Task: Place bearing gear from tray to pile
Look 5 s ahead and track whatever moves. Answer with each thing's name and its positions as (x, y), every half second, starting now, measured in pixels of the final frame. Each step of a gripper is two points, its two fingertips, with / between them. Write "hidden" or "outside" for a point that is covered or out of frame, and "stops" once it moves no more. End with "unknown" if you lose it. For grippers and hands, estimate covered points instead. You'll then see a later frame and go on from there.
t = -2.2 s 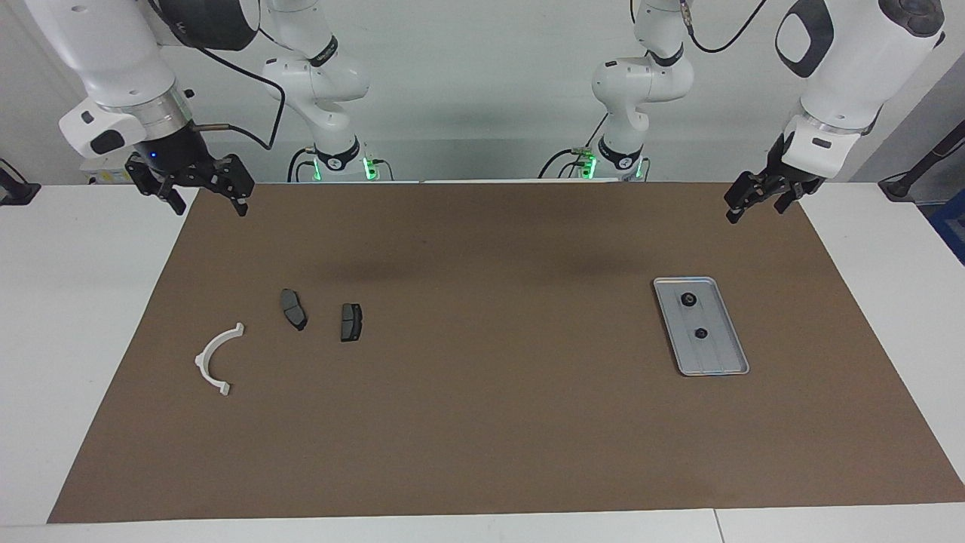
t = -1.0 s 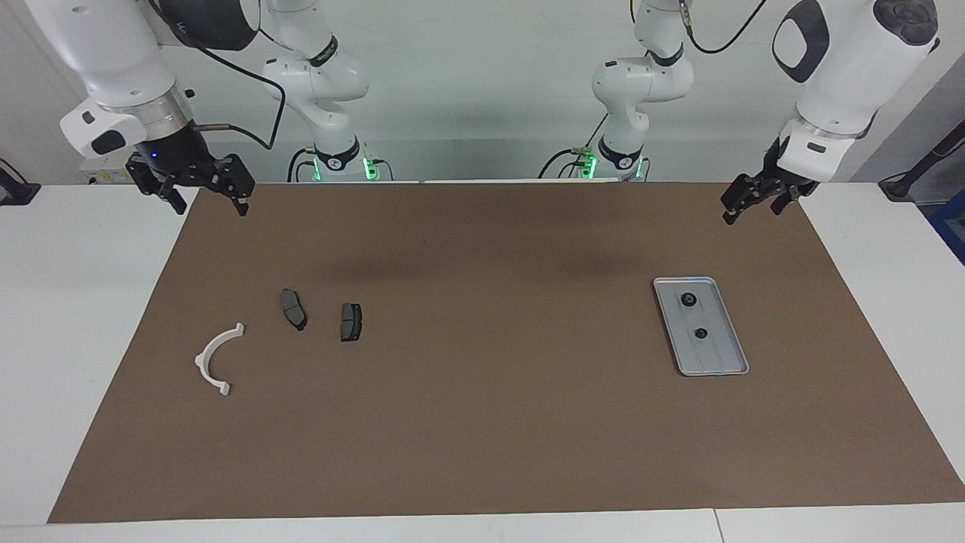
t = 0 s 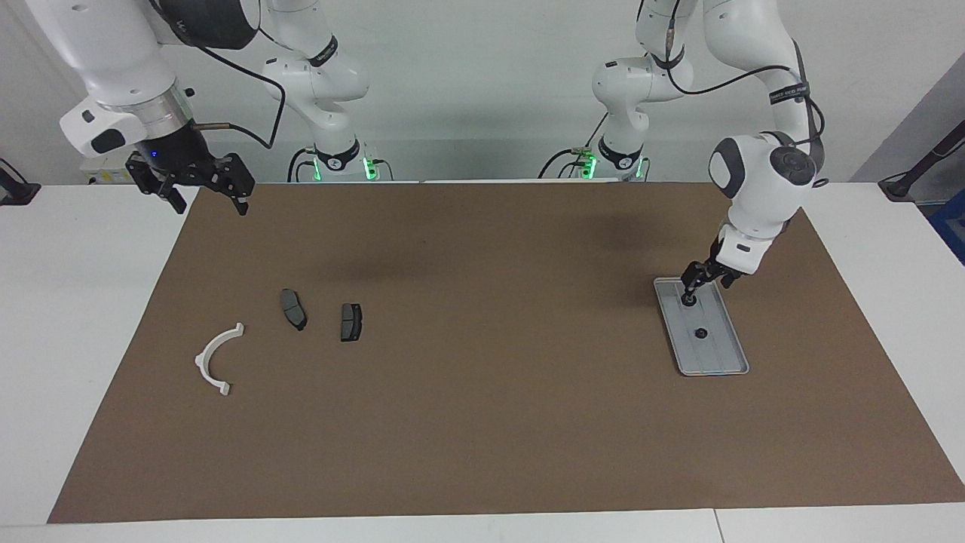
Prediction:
larger black bearing gear: (688, 299) (688, 299) (688, 299) (687, 299) (666, 301) (585, 308) (505, 320) (506, 326) stops
robot's left gripper: (692, 294)/(725, 286) (682, 302)/(710, 295) (677, 304)/(703, 299) (679, 304)/(698, 301) (678, 307)/(690, 303) (575, 306)/(587, 300) (507, 329)/(519, 322) (502, 332)/(514, 325) (502, 334)/(513, 326) (513, 339)/(544, 316) (612, 314)/(649, 297)
robot's right gripper: (184, 209)/(241, 210) (210, 211)/(267, 209) (224, 217)/(281, 214) (232, 218)/(290, 214) (253, 233)/(310, 229) (303, 244)/(356, 243) (324, 256)/(377, 254) (324, 256)/(376, 254) (329, 260)/(381, 258) (329, 260)/(381, 258) (361, 279)/(411, 279)

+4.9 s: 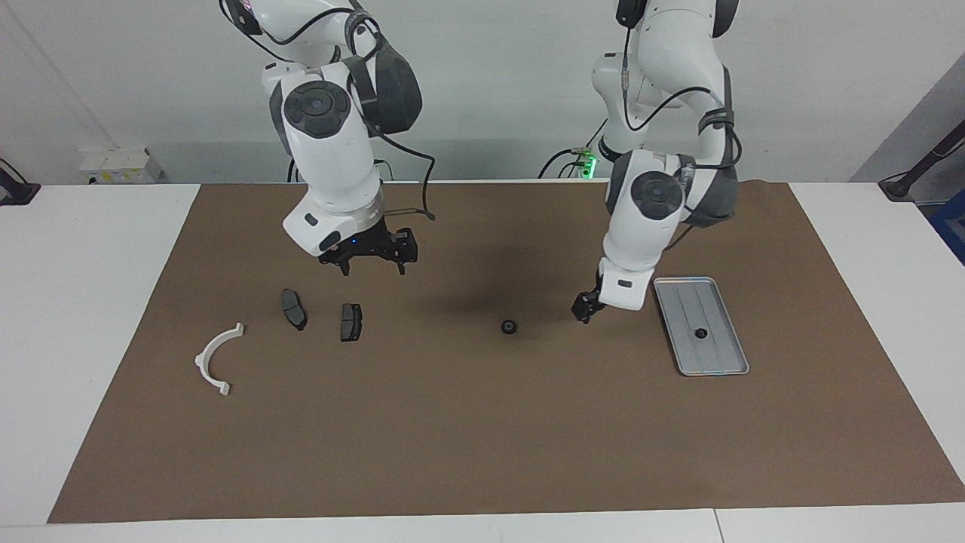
robot's left gripper: (589, 320)/(624, 301) (683, 313)/(718, 304) (707, 331)/(730, 326) (703, 343)/(722, 339) (700, 341)/(715, 338) (696, 341)/(711, 337) (699, 341)/(709, 338) (703, 334)/(712, 332) (706, 331)/(715, 328) stops
robot's right gripper: (350, 272)/(401, 271) (404, 291)/(452, 296) (453, 312)/(497, 319) (482, 326)/(524, 333) (487, 335)/(527, 341) (495, 332)/(535, 339) stops

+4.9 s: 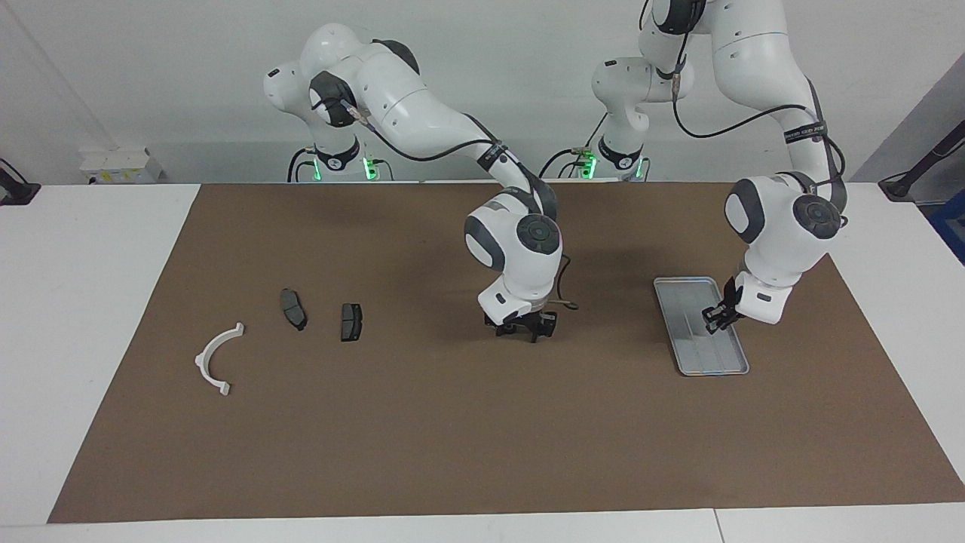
larger black bearing gear: (508, 327) (508, 327) (511, 327) (511, 327) (511, 327) (511, 327) (510, 328) (495, 335) (435, 363) (370, 387) (339, 402)
smaller black bearing gear: (710, 327) (710, 327) (710, 327) (710, 327) (710, 327) (710, 327) (710, 327) (711, 327) (686, 330) (607, 331) (553, 337)
robot's left gripper: (712, 332)/(721, 328) (712, 332)/(721, 328) (713, 332)/(721, 329) (713, 332)/(721, 329) (713, 332)/(721, 329) (713, 332)/(722, 329) (713, 332)/(722, 329) (715, 331)/(723, 327) (696, 333)/(704, 329) (615, 336)/(622, 329) (537, 342)/(544, 336)
robot's right gripper: (500, 334)/(532, 340) (500, 330)/(533, 336) (504, 326)/(529, 331) (500, 331)/(521, 336) (500, 330)/(524, 335) (503, 330)/(521, 334) (505, 331)/(519, 334) (494, 337)/(509, 339) (433, 367)/(450, 368) (363, 393)/(380, 393) (329, 411)/(346, 410)

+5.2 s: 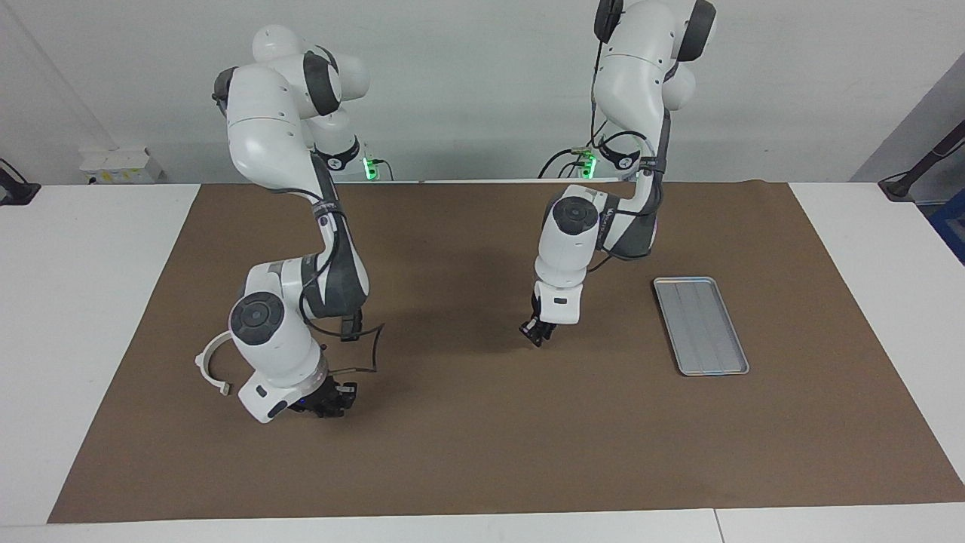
robot's left gripper: (536, 346)/(543, 340) (533, 345)/(540, 339) (530, 344)/(538, 338) (530, 346)/(544, 335) (620, 325)/(648, 299) (725, 220)/(760, 202) (754, 187)/(794, 176) (751, 217)/(792, 206) (748, 224)/(789, 214) stops
robot's right gripper: (323, 414)/(340, 412) (321, 415)/(338, 414) (307, 414)/(349, 411) (290, 368)/(338, 365) (317, 343)/(365, 345) (391, 336)/(435, 342) (449, 328)/(490, 339) (479, 326)/(519, 333) (500, 320)/(540, 324) (502, 325)/(541, 329) (505, 331)/(542, 333)

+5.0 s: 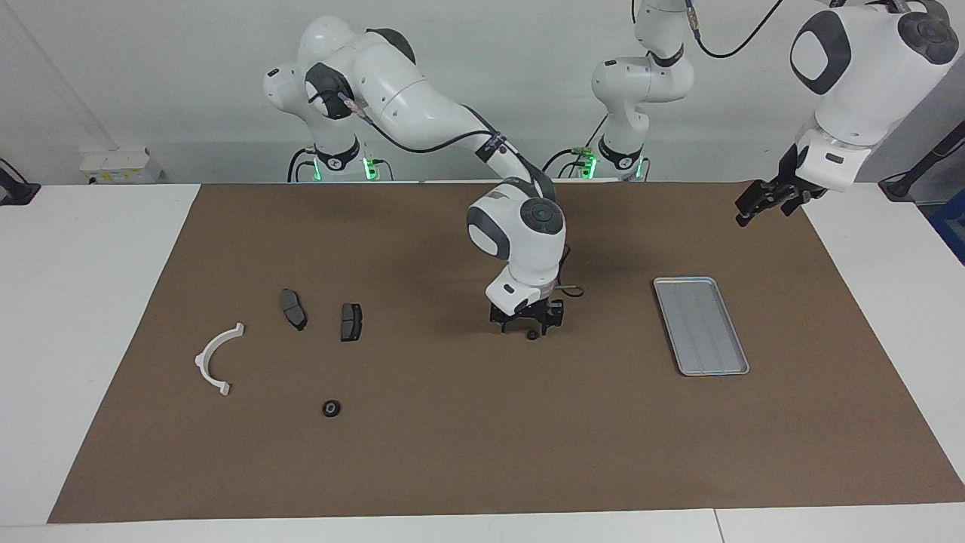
smaller black bearing gear: (531, 335) (531, 335) (531, 335) (531, 335) (524, 339) (473, 368) (410, 396) (394, 400) stops
robot's right gripper: (505, 330)/(541, 333) (506, 335)/(542, 338) (513, 336)/(538, 338) (521, 335)/(538, 337) (525, 336)/(535, 336) (458, 373)/(470, 373) (404, 397)/(415, 397) (389, 401)/(400, 400) (382, 402)/(396, 402) (362, 392)/(407, 392) (296, 302)/(352, 300)

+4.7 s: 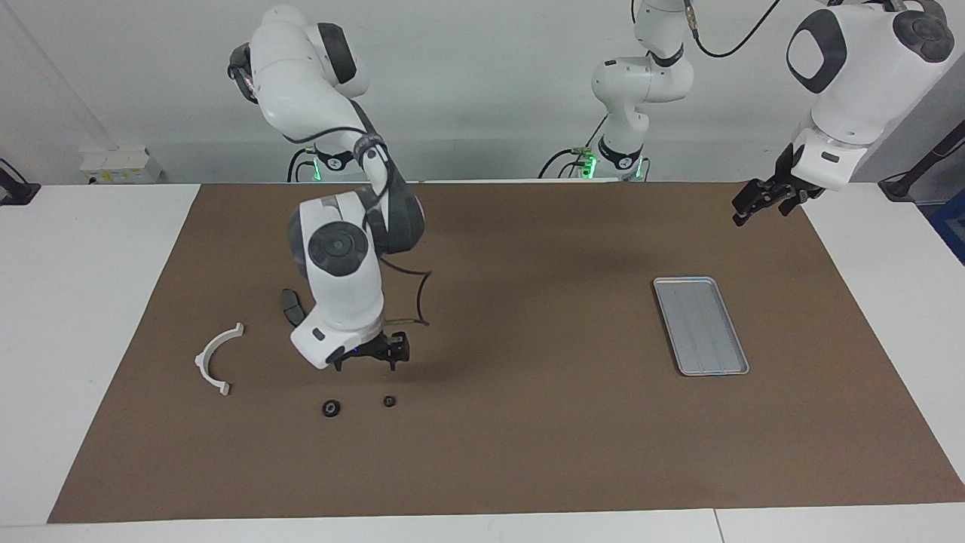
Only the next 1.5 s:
robot's right gripper: (341, 366)/(390, 366) (243, 217)/(304, 214) (195, 217)/(253, 217) (197, 207)/(255, 205)

